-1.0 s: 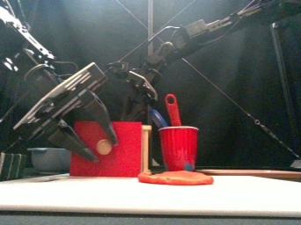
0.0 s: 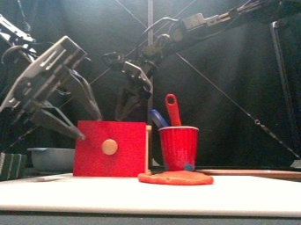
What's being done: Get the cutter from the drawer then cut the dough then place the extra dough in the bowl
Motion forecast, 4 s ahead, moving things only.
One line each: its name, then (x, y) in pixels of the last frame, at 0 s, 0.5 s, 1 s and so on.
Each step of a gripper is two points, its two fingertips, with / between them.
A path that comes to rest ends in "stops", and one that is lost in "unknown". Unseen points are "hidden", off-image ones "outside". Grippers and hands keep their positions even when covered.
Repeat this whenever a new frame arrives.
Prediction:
round metal dough cutter: hidden hidden hidden hidden hidden hidden (106, 122) (136, 91) (189, 91)
robot's left gripper: (73, 128)/(97, 99) (67, 89)/(74, 56) (64, 89)/(63, 59) (62, 91)/(60, 62) (61, 92)/(60, 62) (59, 95)/(59, 65) stops
robot's right gripper: (118, 111)/(118, 111) (125, 91)/(125, 91) (119, 83)/(122, 90) (117, 104)/(122, 113) (115, 121)/(120, 127) (115, 126)/(118, 129) (111, 100)/(114, 104) (139, 63)/(139, 70) (211, 79)/(206, 88)

